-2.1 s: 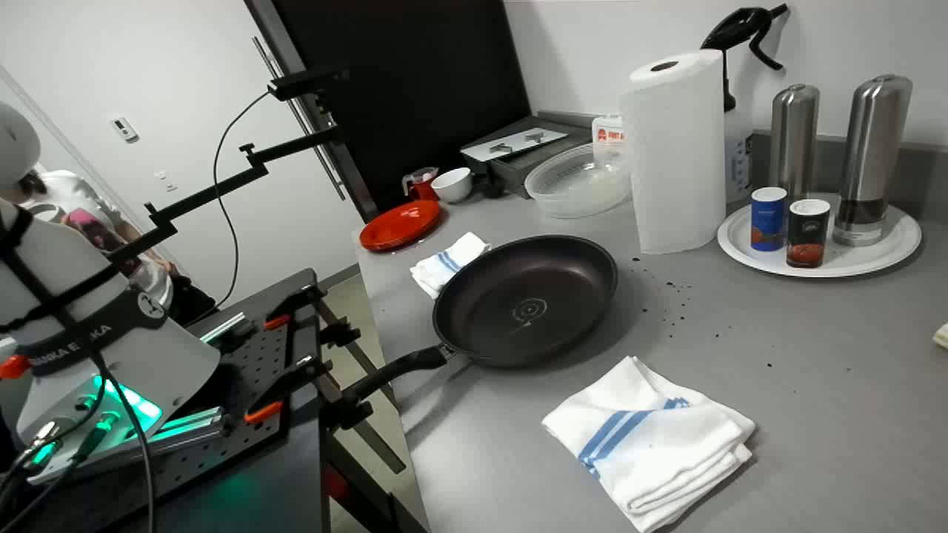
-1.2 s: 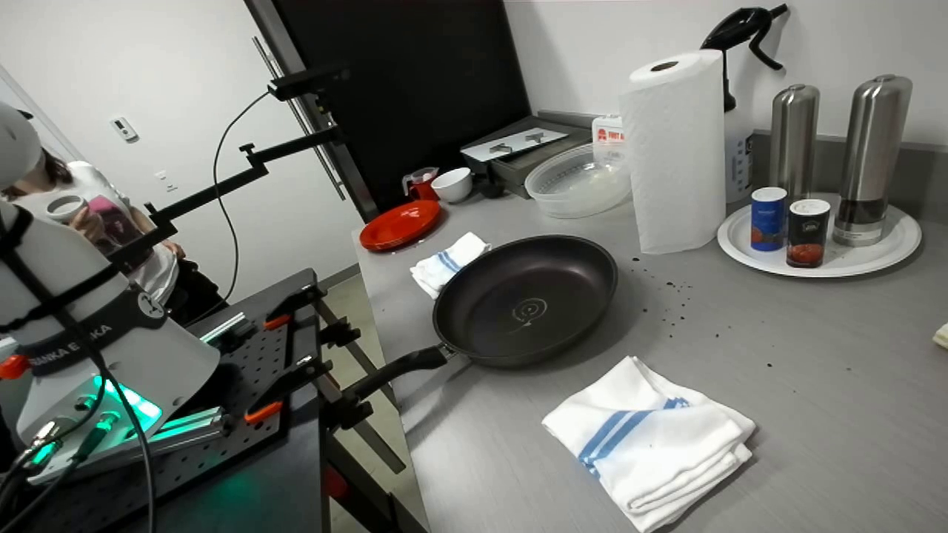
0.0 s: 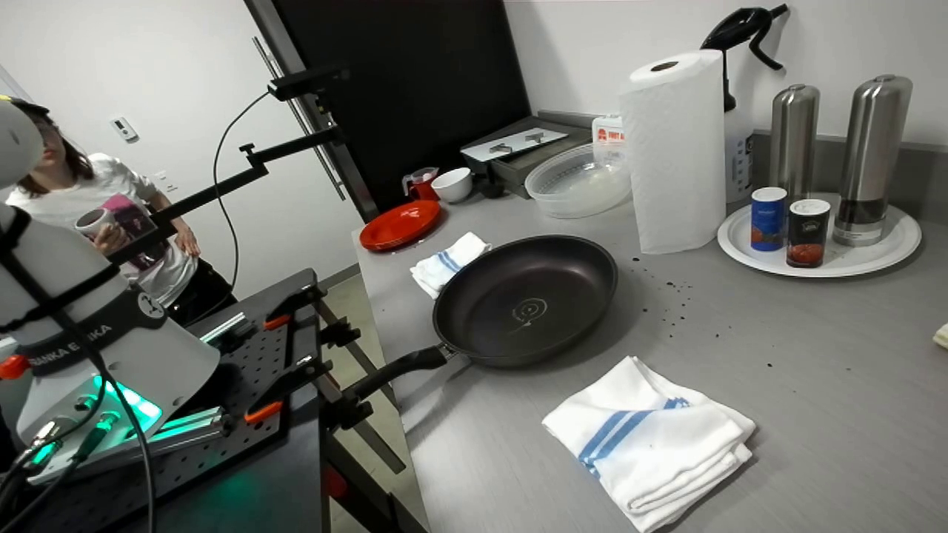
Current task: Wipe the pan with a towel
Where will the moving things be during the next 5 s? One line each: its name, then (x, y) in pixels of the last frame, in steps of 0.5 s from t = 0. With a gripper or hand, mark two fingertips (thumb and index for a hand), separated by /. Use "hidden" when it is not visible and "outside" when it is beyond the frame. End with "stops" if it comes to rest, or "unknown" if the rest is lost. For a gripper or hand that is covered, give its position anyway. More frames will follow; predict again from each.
white VR controller: (98, 230) (128, 266) (163, 285) (196, 303) hidden hidden hidden hidden hidden hidden hidden
human hand on the left: (101, 230)/(113, 225) (128, 263)/(142, 258) (162, 286)/(176, 281) (195, 307)/(210, 302) outside outside outside outside outside outside outside
gripper: outside outside (534, 7)/(510, 12) (630, 161)/(592, 128) (692, 250)/(644, 204) (702, 391)/(659, 321) (671, 427)/(645, 357) (658, 449)/(644, 377) (642, 455)/(636, 385) (624, 460)/(622, 392) (619, 456)/(618, 410)

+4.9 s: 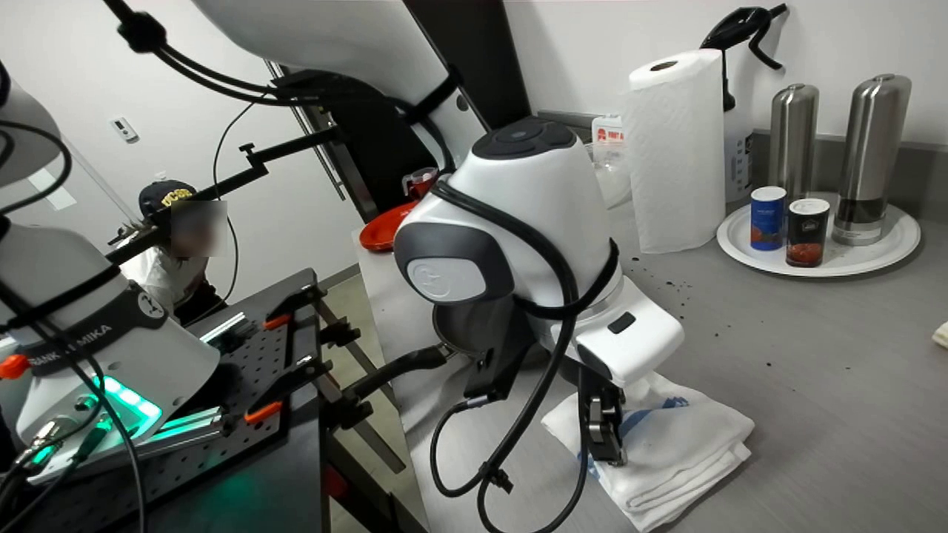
white towel with blue stripes: (652, 440) (654, 439) (664, 422) (682, 378) (637, 295) (552, 260) (542, 272) (533, 284) (531, 295) (552, 303) (572, 311)
white VR controller: hidden hidden hidden (206, 293) (216, 271) (235, 264) (250, 266) (266, 269) (277, 272) stops
human hand on the left: outside outside outside (207, 300)/(223, 297) (217, 274)/(231, 274) (235, 265)/(248, 264) (250, 268)/(263, 266) (265, 270)/(277, 269) (275, 272)/(287, 271) outside outside
gripper: (618, 461)/(617, 404) (622, 442)/(622, 425) (626, 429)/(626, 420) (652, 369)/(651, 361) (606, 290)/(605, 284) (528, 259)/(527, 255) (504, 272)/(503, 269) (508, 289)/(505, 287) (521, 299)/(519, 297) (553, 308)/(550, 307) (568, 325)/(566, 324)

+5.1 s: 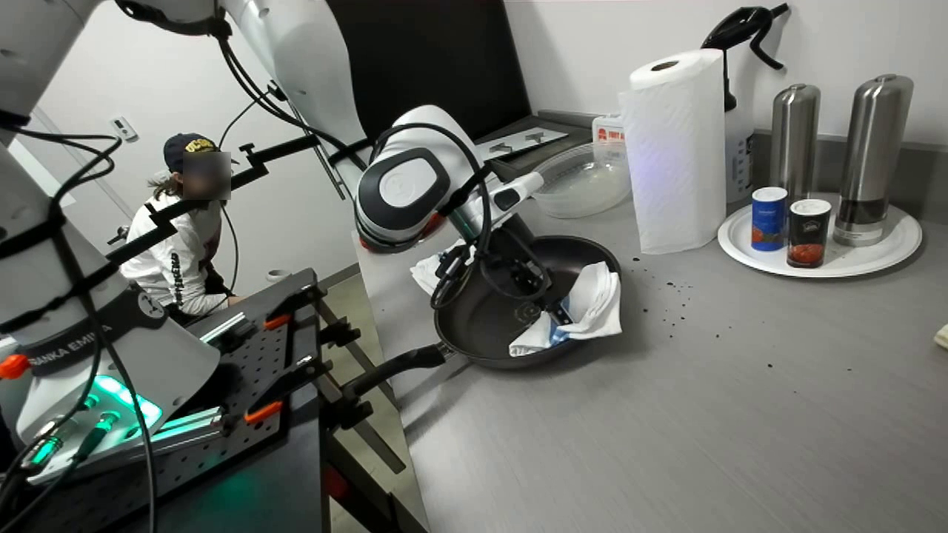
white towel with blue stripes: (575, 312) (569, 311) (552, 305) (521, 295) (493, 281) (479, 270) (497, 253) (560, 242) (679, 238) (751, 296) (743, 373)
white VR controller: (277, 280) (289, 271) (290, 266) (292, 268) (287, 272) (282, 275) (254, 272) (211, 276) (212, 298) (218, 309) hidden
human hand on the left: outside (283, 275)/(295, 274) (283, 271)/(295, 269) (284, 271)/(296, 270) (280, 274)/(292, 274) (275, 275)/(287, 277) (250, 275)/(263, 277) (212, 283)/(227, 282) (207, 296)/(222, 293) outside outside
gripper: (569, 326)/(566, 326) (566, 322)/(563, 321) (543, 312)/(541, 310) (510, 298)/(508, 295) (480, 284)/(480, 281) (463, 269)/(465, 265) (482, 243)/(484, 239) (537, 233)/(537, 228) (648, 226)/(647, 220) (717, 302)/(715, 294) (695, 364)/(694, 356)

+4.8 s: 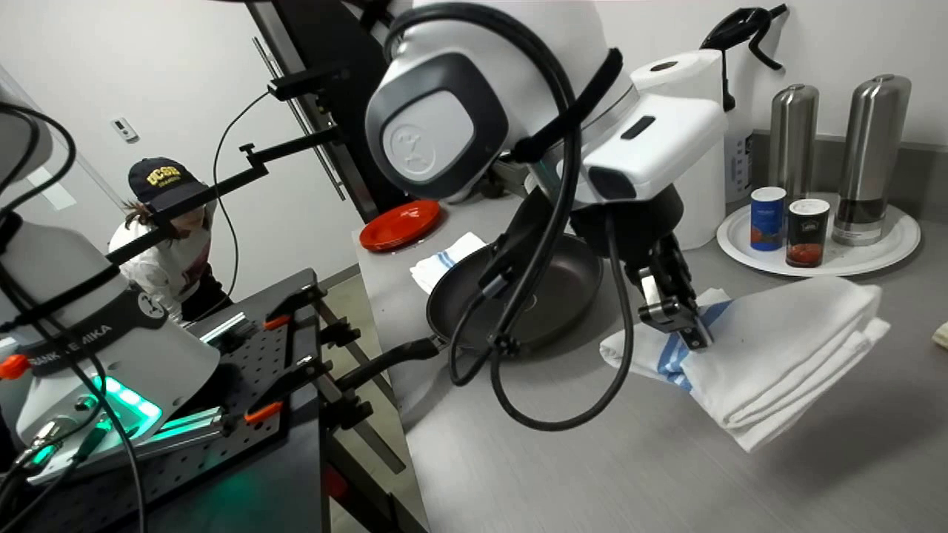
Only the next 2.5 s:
white towel with blue stripes: (748, 354) (736, 402) (726, 443) (719, 456) stops
white VR controller: hidden hidden hidden (210, 292) (170, 260) (114, 216)
human hand on the left: outside outside outside (209, 299)/(224, 298) (170, 264)/(185, 259) (117, 215)/(130, 206)
gripper: (703, 346)/(701, 338) (691, 392)/(690, 384) (687, 421)/(687, 412) (673, 450)/(675, 412) (632, 355)/(632, 299) (559, 221)/(543, 189)

